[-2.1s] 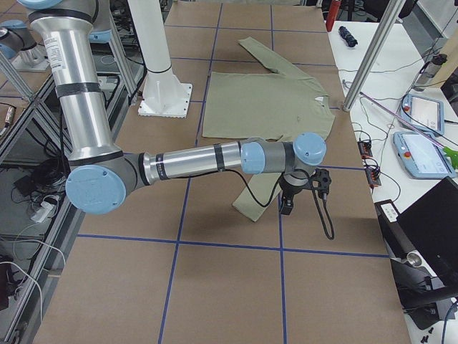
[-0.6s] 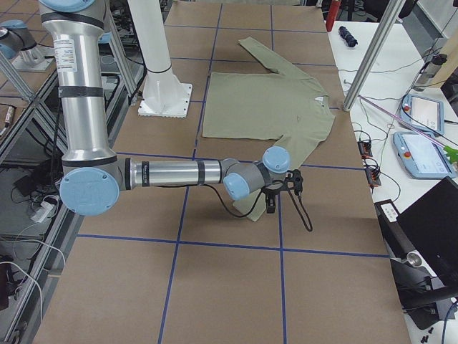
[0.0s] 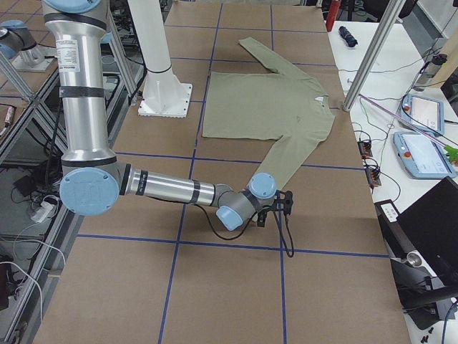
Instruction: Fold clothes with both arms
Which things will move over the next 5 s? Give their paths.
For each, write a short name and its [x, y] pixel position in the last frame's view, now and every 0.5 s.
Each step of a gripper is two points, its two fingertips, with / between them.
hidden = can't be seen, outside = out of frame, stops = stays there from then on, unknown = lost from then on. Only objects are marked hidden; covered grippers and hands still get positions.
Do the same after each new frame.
olive green long-sleeve shirt: [270, 115] [270, 115] [270, 115] [270, 115] [271, 114] [271, 113] [270, 109] [268, 105] [267, 102] stops
robot's left gripper: outside outside outside outside outside outside outside outside outside outside [274, 7]/[270, 10]
robot's right gripper: [265, 200]/[262, 221] [261, 204]/[258, 221] [259, 207]/[256, 223] [258, 209]/[255, 223] [255, 216]/[255, 218] [257, 196]/[257, 197] [269, 136]/[269, 136] [285, 77]/[284, 78] [279, 59]/[279, 60] [273, 61]/[273, 62] [274, 52]/[271, 61]

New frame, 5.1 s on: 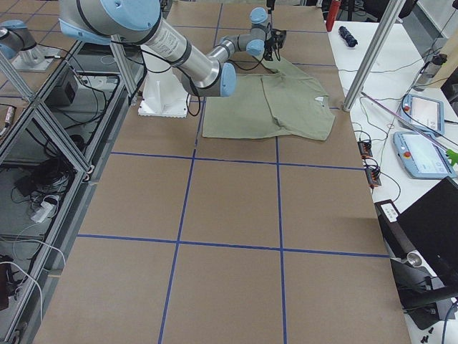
robot's left gripper: [272, 11]/[269, 15] [262, 26]/[261, 30] [258, 32]/[257, 36] [255, 34]/[254, 38] [251, 35]/[249, 38] [251, 35]/[249, 38] [251, 36]/[249, 39] [250, 38]/[249, 40] [248, 39]/[248, 39] [251, 37]/[251, 37] [273, 34]/[273, 34]
robot's right gripper: [275, 50]/[272, 61] [281, 52]/[276, 67] [282, 57]/[276, 72] [280, 59]/[274, 74] [280, 59]/[274, 74] [280, 60]/[274, 76] [280, 63]/[274, 78] [280, 65]/[274, 80] [279, 65]/[273, 80] [277, 69]/[271, 84] [288, 83]/[282, 99]

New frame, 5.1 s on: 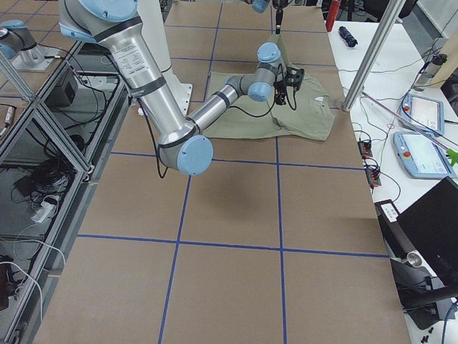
robot's left gripper: [277, 35]/[277, 35] [297, 64]/[297, 64] [291, 97]/[291, 97] [285, 111]/[285, 111] [282, 115]/[283, 115] [288, 103]/[291, 103] [283, 79]/[284, 79] [275, 60]/[275, 61] stops
robot's right gripper: [290, 86]/[284, 103] [297, 107]/[292, 124] [298, 117]/[293, 135] [299, 124]/[296, 142] [299, 124]/[295, 143] [298, 123]/[294, 141] [279, 111]/[271, 126] [245, 103]/[235, 116] [223, 109]/[212, 121] [213, 124]/[202, 134] [210, 129]/[199, 139]

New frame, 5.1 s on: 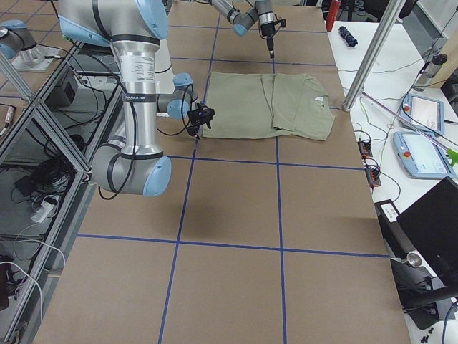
robot's left gripper: [273, 59]/[272, 59] [273, 59]/[272, 59] [273, 59]/[272, 59] [271, 60]/[272, 61] [257, 61]/[259, 62] [232, 66]/[236, 69] [217, 71]/[221, 75] [214, 71]/[217, 75] [213, 73]/[215, 76] [212, 74]/[212, 74] [205, 70]/[205, 70]
robot's right gripper: [209, 129]/[199, 139] [208, 131]/[199, 139] [204, 135]/[203, 136] [203, 132]/[203, 132] [201, 130]/[201, 130] [201, 130]/[201, 130] [201, 130]/[201, 130] [201, 129]/[201, 130] [201, 129]/[201, 129] [201, 129]/[201, 129] [194, 127]/[193, 127]

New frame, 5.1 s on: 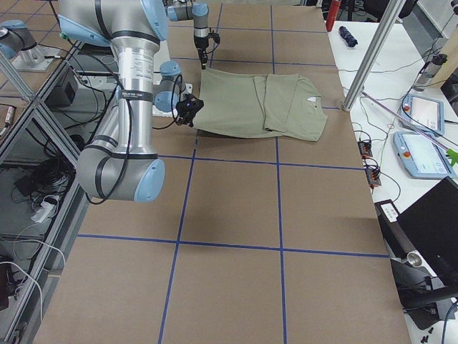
olive green long-sleeve shirt: [259, 105] [255, 105] [263, 105] [273, 106] [279, 107] stops
robot's left gripper: [204, 70]/[204, 70] [197, 66]/[197, 66] [217, 63]/[217, 63] [259, 63]/[259, 63] [283, 62]/[283, 62] [292, 66]/[292, 66] [294, 68]/[294, 69] stops
robot's right gripper: [192, 126]/[192, 126] [189, 123]/[189, 123] [215, 121]/[215, 121] [261, 120]/[261, 120] [298, 126]/[298, 126] [309, 132]/[309, 132] [311, 133]/[311, 133] [312, 133]/[311, 133] [311, 124]/[307, 130] [281, 126]/[275, 136] [263, 132]/[254, 141]

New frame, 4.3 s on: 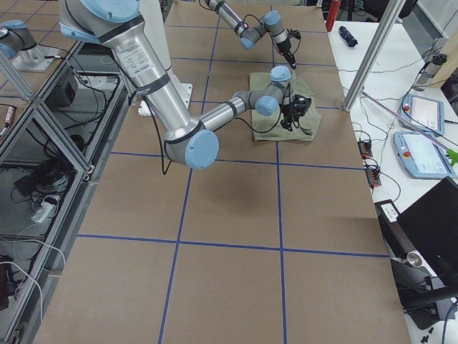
olive green long-sleeve shirt: [283, 107] [283, 107] [283, 107] [283, 107] [283, 107] [283, 107] [282, 107] [265, 112] [244, 119] [231, 121] [230, 121]
robot's left gripper: [293, 68]/[295, 69] [293, 68]/[295, 69] [293, 68]/[295, 69] [293, 67]/[294, 69] [292, 67]/[294, 68] [292, 66]/[293, 68] [291, 65]/[293, 66] [280, 60]/[282, 60] [267, 59]/[269, 59] [259, 61]/[261, 60] [258, 61]/[259, 60]
robot's right gripper: [297, 122]/[292, 131] [269, 131]/[261, 141] [260, 133]/[252, 141] [259, 134]/[252, 141] [260, 134]/[254, 140] [258, 138]/[258, 138] [257, 134]/[257, 135] [223, 124]/[222, 124] [183, 117]/[182, 117] [178, 114]/[171, 120] [216, 105]/[203, 118]

